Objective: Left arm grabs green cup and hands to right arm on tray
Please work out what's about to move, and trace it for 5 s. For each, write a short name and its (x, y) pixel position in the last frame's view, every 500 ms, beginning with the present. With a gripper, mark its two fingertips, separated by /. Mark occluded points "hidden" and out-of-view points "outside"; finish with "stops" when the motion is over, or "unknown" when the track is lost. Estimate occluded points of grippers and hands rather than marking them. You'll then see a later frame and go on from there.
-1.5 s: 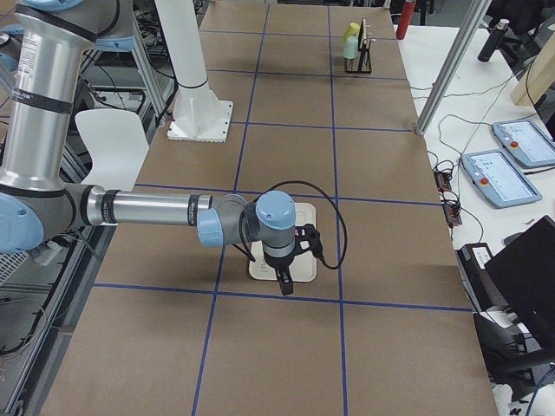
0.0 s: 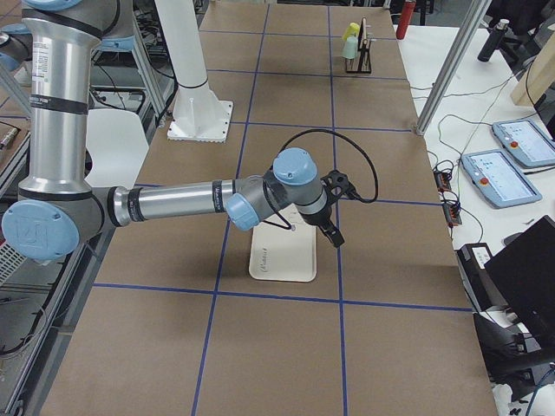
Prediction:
pale green cup: (350, 48) (350, 48) (350, 48) (350, 48) (350, 48) (350, 48) (349, 47) (349, 45) (349, 41) (348, 33) (347, 24)
robot's left gripper: outside (350, 7)/(344, 14) (353, 24)/(348, 33) (357, 38)/(352, 47) (358, 41)/(353, 51) (358, 41)/(352, 50) (356, 41)/(351, 50) (355, 42)/(351, 49) (354, 35)/(350, 42) (353, 13)/(350, 20) (350, 16)/(349, 20)
robot's right gripper: (318, 221)/(337, 243) (318, 223)/(336, 245) (318, 223)/(337, 244) (319, 222)/(338, 243) (320, 222)/(339, 242) (320, 221)/(339, 242) (320, 221)/(339, 242) (320, 221)/(339, 242) (320, 220)/(339, 241) (320, 217)/(340, 238) (327, 187)/(343, 209)

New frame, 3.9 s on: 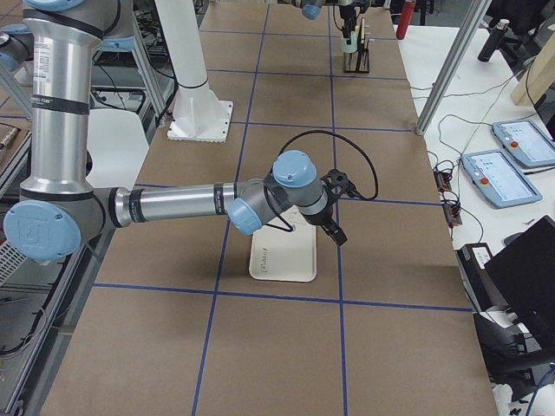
pale green cup: (349, 42) (348, 34) (347, 26) (343, 27) (337, 33) (321, 34) (304, 35) (294, 31) (284, 28) (282, 30) (282, 31)
robot's left gripper: (354, 38)/(350, 44) (354, 15)/(350, 22) (351, 14)/(350, 19) (345, 26)/(345, 29) (339, 34)/(339, 33) (326, 37)/(326, 31) (307, 40)/(305, 30) (293, 35)/(290, 21) (284, 36)/(281, 22) stops
robot's right gripper: (320, 221)/(339, 241) (320, 219)/(340, 239) (326, 194)/(343, 216) (332, 154)/(343, 178) (336, 118)/(343, 143) (316, 82)/(322, 107) (291, 48)/(300, 71) (283, 30)/(292, 53) (282, 21)/(290, 44) (277, 20)/(284, 42) (274, 19)/(281, 42)

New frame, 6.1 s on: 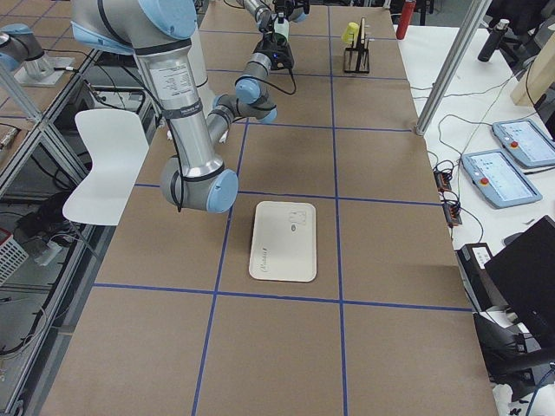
pale green cup: (281, 31) (281, 31) (283, 32) (291, 41) (300, 50) (310, 61) (329, 83) (324, 108) (316, 133) (308, 159) (301, 183)
robot's left gripper: (283, 41)/(281, 27) (282, 42)/(280, 28) (281, 42)/(279, 26) (287, 41)/(285, 21) (293, 36)/(291, 16) (303, 38)/(302, 19) (318, 41)/(319, 31) (327, 38)/(327, 36) (331, 24)/(328, 29) (334, 4)/(327, 12) outside
robot's right gripper: (275, 16)/(282, 39) (275, 17)/(281, 37) (278, 25)/(279, 28) (278, 27)/(279, 28) (289, 37)/(289, 38) (309, 52)/(309, 53) (330, 75)/(330, 76) (335, 93)/(335, 94) (322, 119)/(322, 120) (306, 152)/(306, 153) (296, 175)/(296, 176)

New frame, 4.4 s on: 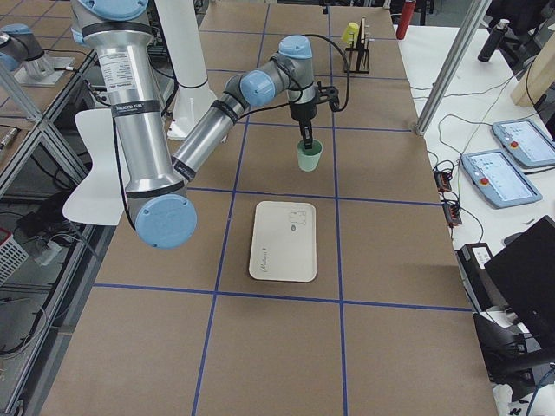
pale green cup: (309, 155) (302, 179) (295, 203) (290, 220) (286, 221) stops
robot's left gripper: (334, 7)/(327, 15) outside/(325, 0) outside outside outside outside outside outside stops
robot's right gripper: (308, 148)/(308, 148) (297, 171)/(297, 172) (294, 199)/(295, 200) (288, 212)/(289, 213) (283, 208)/(283, 213) (289, 193)/(292, 212) (304, 201)/(312, 223) (299, 249)/(309, 276) (274, 275)/(280, 306) stops

